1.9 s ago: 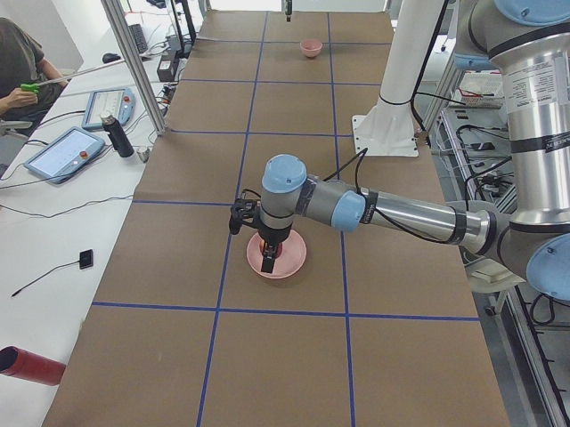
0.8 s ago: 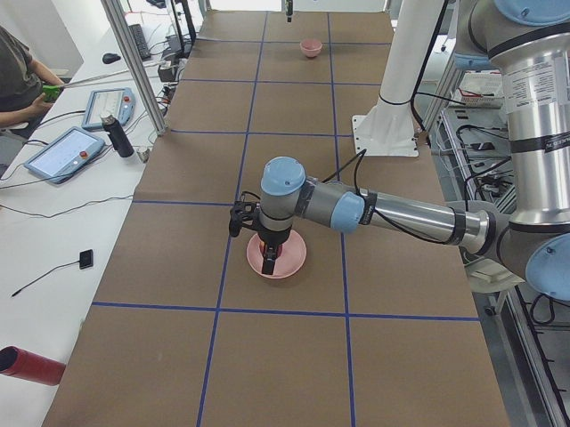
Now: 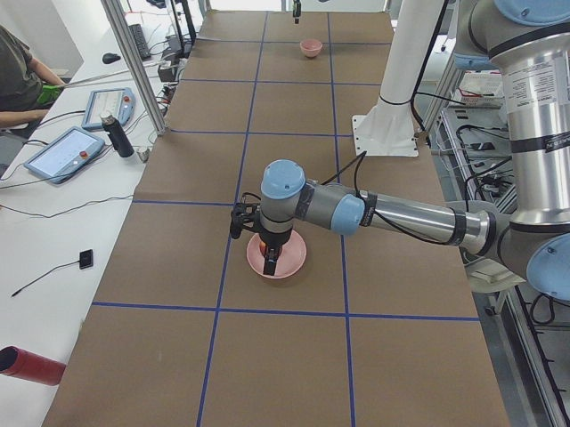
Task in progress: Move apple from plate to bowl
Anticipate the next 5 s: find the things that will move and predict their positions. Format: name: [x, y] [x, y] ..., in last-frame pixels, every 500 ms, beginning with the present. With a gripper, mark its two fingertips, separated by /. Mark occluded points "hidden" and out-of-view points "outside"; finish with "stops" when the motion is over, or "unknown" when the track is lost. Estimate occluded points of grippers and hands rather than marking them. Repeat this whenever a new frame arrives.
small pink bowl: [311, 48] [311, 48] [311, 48] [311, 48] [310, 47] [303, 44] [291, 50] [265, 81] [253, 106] [251, 119] [251, 123]
robot's left gripper: [268, 272]/[273, 243] [269, 271]/[274, 242] [270, 271]/[274, 242] [269, 270]/[274, 241] [269, 269]/[274, 241] [269, 269]/[274, 241] [270, 269]/[274, 241] [263, 268]/[269, 240] [253, 262]/[259, 234] [252, 267]/[257, 238] [252, 267]/[257, 239]
robot's right gripper: [296, 24]/[294, 18] [304, 36]/[301, 30] [306, 42]/[304, 35] [308, 46]/[305, 39] [308, 47]/[307, 44] [305, 41]/[305, 41] [286, 43]/[286, 43] [264, 75]/[264, 75] [254, 104]/[254, 104] [253, 115]/[254, 114] [254, 117]/[255, 117]

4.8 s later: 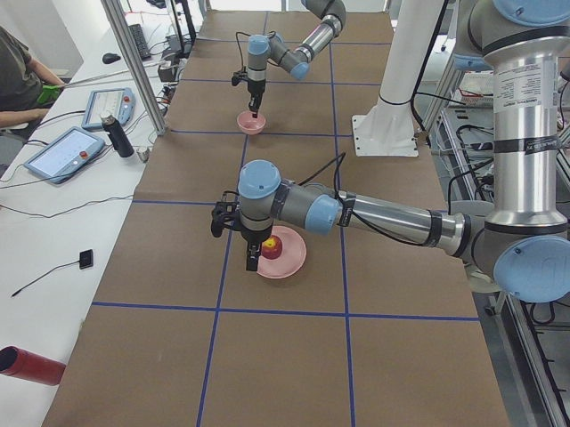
red and yellow apple: [272, 247] [272, 247] [272, 247] [272, 247] [272, 247] [273, 245] [275, 237] [272, 213] [261, 169] [251, 126] [250, 119]
robot's left gripper: [252, 267]/[257, 239] [252, 266]/[256, 238] [258, 256]/[259, 230] [269, 247]/[272, 224] [269, 250]/[273, 229] [267, 256]/[271, 235] [267, 256]/[271, 236] [271, 212]/[273, 195] [268, 144]/[265, 131] [250, 121]/[247, 109] [253, 126]/[250, 114]
robot's right gripper: [254, 117]/[254, 116] [253, 119]/[256, 114] [249, 87]/[256, 81] [264, 54]/[268, 48] [267, 52]/[271, 46] stops

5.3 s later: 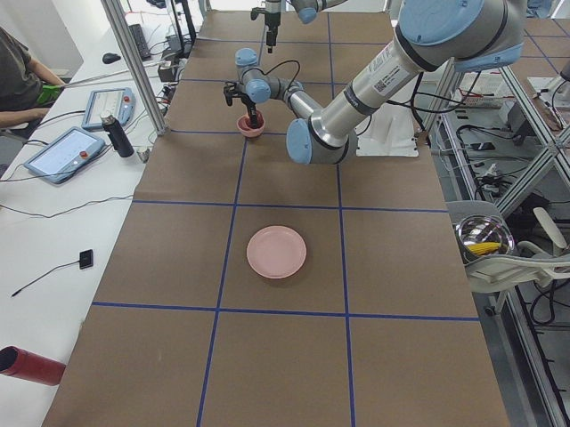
robot's left gripper: [254, 127]/[251, 116] [252, 130]/[250, 118] [252, 130]/[249, 116] [252, 127]/[249, 113] [256, 141]/[255, 124] [252, 179]/[257, 158] [224, 228]/[239, 208] [224, 271]/[243, 250] [235, 272]/[248, 246] [228, 266]/[241, 240] [231, 272]/[245, 246]
robot's right gripper: [269, 53]/[273, 46] [269, 53]/[273, 46] [269, 53]/[272, 46] [269, 52]/[272, 46] [269, 42]/[272, 36] [271, 22]/[272, 16] [272, 16]/[272, 10] [274, 17]/[275, 10] [275, 18]/[275, 10] [277, 21]/[276, 13] [279, 22]/[278, 14]

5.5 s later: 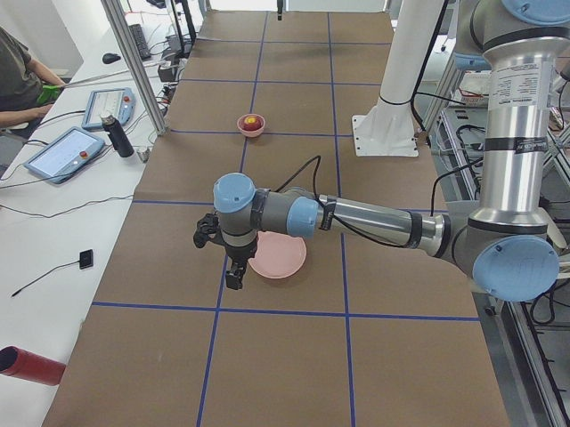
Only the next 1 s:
robot's left gripper: [239, 286]/[251, 259] [246, 284]/[256, 255] [251, 279]/[261, 251]

